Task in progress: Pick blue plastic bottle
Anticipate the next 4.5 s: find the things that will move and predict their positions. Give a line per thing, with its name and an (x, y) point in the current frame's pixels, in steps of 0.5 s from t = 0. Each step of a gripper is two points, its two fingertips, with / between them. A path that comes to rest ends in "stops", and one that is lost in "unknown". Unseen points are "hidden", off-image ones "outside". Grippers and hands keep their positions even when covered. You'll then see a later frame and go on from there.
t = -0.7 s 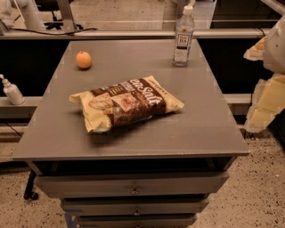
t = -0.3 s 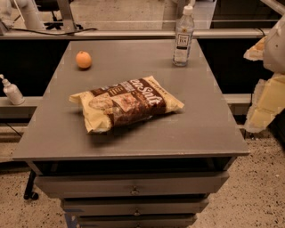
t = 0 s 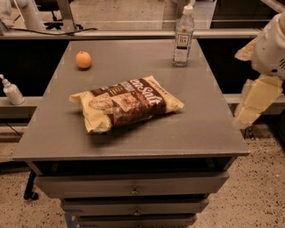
clear plastic tea bottle: (183, 37) (183, 37) (183, 37) (183, 37) (183, 37) (183, 37) (185, 37) (187, 33) (186, 26) (185, 16)
robot gripper: (239, 125)/(237, 56) (209, 108)/(219, 53) (193, 91)/(206, 48) (183, 74)/(196, 41) (173, 57)/(186, 34) (173, 50)/(183, 32) (177, 47)/(183, 36) (179, 44)/(182, 37) (178, 35)/(181, 29) (178, 24)/(181, 19)

